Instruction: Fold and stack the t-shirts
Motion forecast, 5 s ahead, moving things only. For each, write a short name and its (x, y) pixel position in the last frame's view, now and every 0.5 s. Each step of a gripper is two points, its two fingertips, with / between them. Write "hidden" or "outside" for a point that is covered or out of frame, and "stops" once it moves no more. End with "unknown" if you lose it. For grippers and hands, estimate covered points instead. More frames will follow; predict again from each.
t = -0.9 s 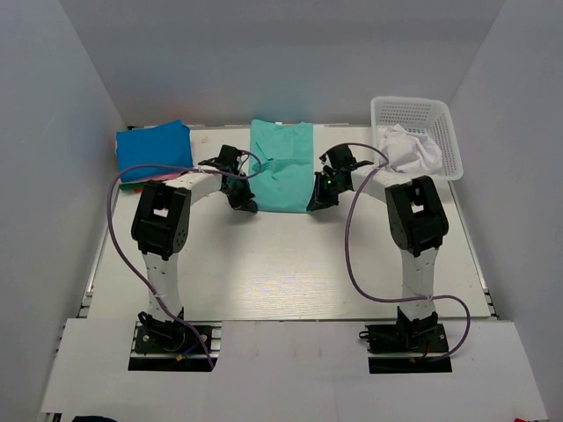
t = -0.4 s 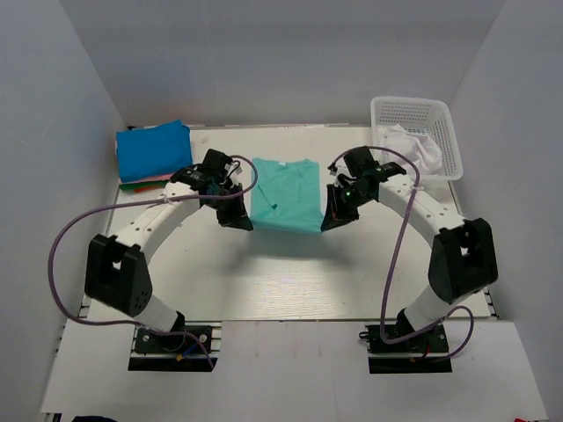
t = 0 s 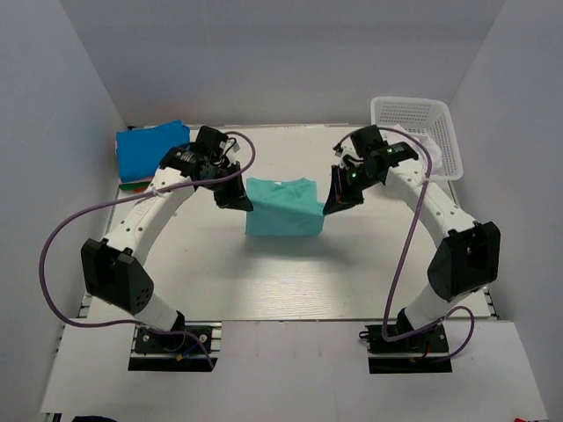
teal t-shirt: (283, 207) (287, 202) (283, 188) (281, 183) (281, 185) (289, 203) (296, 209) (296, 210) (297, 208) (301, 198) (300, 193)
robot's left gripper: (252, 208)/(252, 208) (257, 179)/(257, 179) (257, 158)/(257, 158) (237, 149)/(258, 137) (258, 173)/(279, 163) (252, 218)/(275, 209) (260, 165)/(283, 159) (278, 178)/(293, 175) (287, 178)/(287, 178) (284, 165)/(284, 165) (270, 161)/(288, 157)
robot's right gripper: (325, 212)/(325, 212) (324, 189)/(324, 189) (318, 172)/(318, 172) (309, 139)/(326, 148) (288, 168)/(306, 172) (297, 224)/(317, 220) (306, 189)/(330, 187) (320, 194)/(344, 196) (329, 204)/(330, 204) (327, 178)/(327, 178) (323, 167)/(340, 170)

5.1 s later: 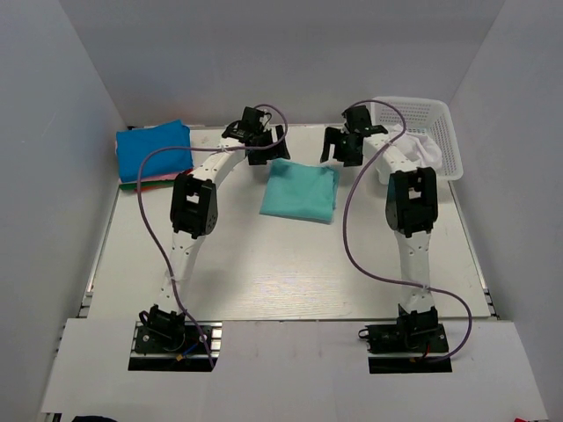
teal t-shirt: (300, 192) (300, 192) (302, 190) (303, 190) (302, 191) (285, 181) (231, 154) (194, 152) (174, 129) (161, 140) (154, 146)
robot's left gripper: (268, 162)/(289, 157) (262, 160)/(286, 156) (261, 178)/(284, 176) (268, 185)/(289, 185) (280, 188)/(280, 188) (264, 173)/(264, 173) (212, 136)/(212, 136) (168, 133)/(168, 133) (152, 108)/(152, 108) (131, 124)/(131, 124) (119, 136)/(125, 136)
robot's right gripper: (321, 160)/(343, 164) (312, 155)/(333, 158) (310, 170)/(328, 177) (310, 169)/(328, 176) (310, 170)/(327, 176) (315, 142)/(335, 143) (321, 151)/(342, 151) (322, 155)/(342, 156) (318, 152)/(337, 155) (316, 146)/(336, 149) (318, 140)/(339, 144)

